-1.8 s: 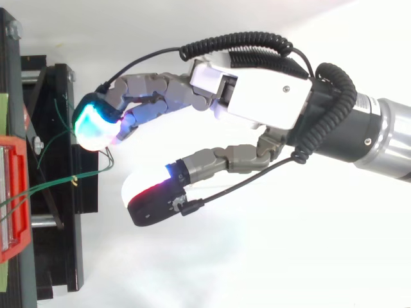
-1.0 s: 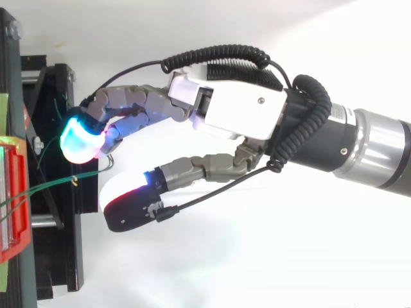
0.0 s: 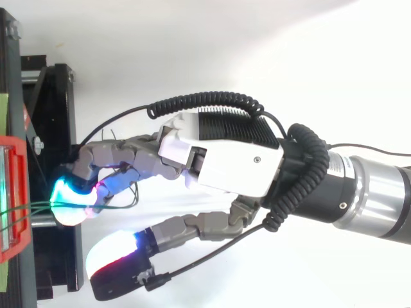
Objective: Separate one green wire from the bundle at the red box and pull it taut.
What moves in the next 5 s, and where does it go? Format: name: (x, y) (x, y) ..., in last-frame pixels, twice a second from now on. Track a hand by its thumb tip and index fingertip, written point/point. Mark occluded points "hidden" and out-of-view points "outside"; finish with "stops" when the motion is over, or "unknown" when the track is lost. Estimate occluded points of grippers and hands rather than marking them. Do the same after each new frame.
green wire bundle: (82, 193) (80, 192) (78, 191) (82, 195) (91, 200) (100, 200) (102, 194) (100, 186) (101, 182) (102, 178) (103, 173)
robot hand: (88, 272)/(68, 225) (93, 263)/(78, 220) (98, 255)/(89, 216) (96, 256)/(88, 224) (97, 251)/(92, 235) (99, 250)/(96, 236) (99, 245)/(97, 228) (99, 236)/(97, 219) (99, 228)/(98, 215) (99, 219)/(100, 211) (100, 210)/(101, 207)

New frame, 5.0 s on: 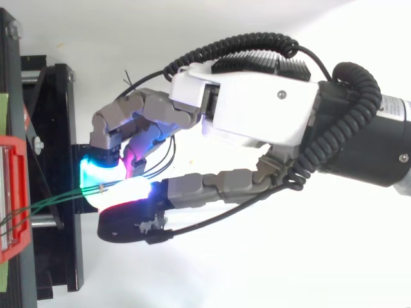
green wire bundle: (103, 173) (106, 172) (109, 171) (110, 179) (110, 200) (110, 212) (112, 206) (114, 196) (113, 191) stops
robot hand: (100, 210)/(101, 207) (98, 209)/(103, 206) (97, 207)/(104, 205) (101, 218)/(106, 213) (111, 252)/(107, 234) (115, 267)/(108, 246) (111, 258)/(108, 239) (101, 237)/(106, 225) (96, 223)/(103, 219) (94, 219)/(102, 218) (98, 224)/(105, 220)

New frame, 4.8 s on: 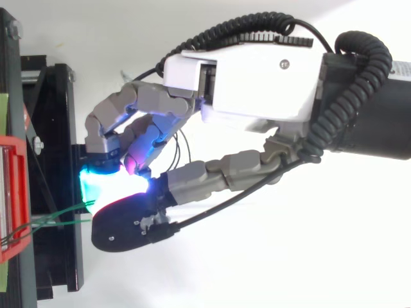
green wire bundle: (112, 188) (114, 195) (115, 200) (115, 201) (116, 198) (117, 195) (118, 192) (119, 192) (122, 196) (126, 199) (125, 203)
robot hand: (93, 217)/(101, 217) (106, 234)/(109, 225) (113, 241)/(115, 230) (115, 236)/(118, 230) (119, 234)/(119, 224) (123, 231)/(120, 217) (118, 219)/(119, 207) (111, 206)/(122, 204) (116, 218)/(128, 210) (123, 235)/(130, 216) (127, 240)/(130, 221)

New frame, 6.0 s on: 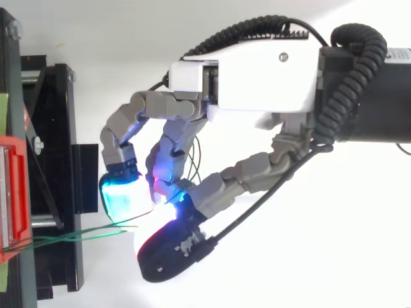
green wire bundle: (123, 210) (124, 215) (127, 215) (130, 213) (133, 213) (131, 217) (125, 194) (117, 198) (108, 201) (103, 202) (103, 197)
robot hand: (136, 252)/(131, 231) (146, 260)/(136, 235) (150, 254)/(145, 232) (153, 245)/(156, 226) (155, 238)/(164, 223) (152, 240)/(162, 225) (140, 205)/(152, 196) (144, 203)/(152, 197) (148, 201)/(153, 198) (156, 196)/(158, 195) (169, 185)/(170, 185)

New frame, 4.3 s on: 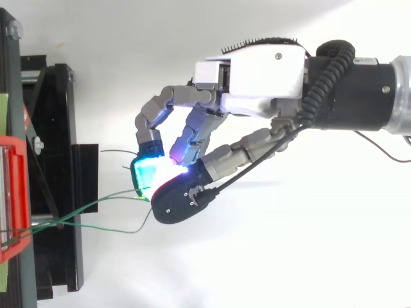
green wire bundle: (103, 203) (103, 199) (103, 195) (114, 184) (142, 155) (141, 132) (141, 132) stops
robot hand: (151, 200)/(153, 199) (164, 190)/(165, 189) (177, 179)/(176, 179) (200, 161)/(200, 161) (264, 117)/(261, 117) (263, 94)/(257, 94) stops

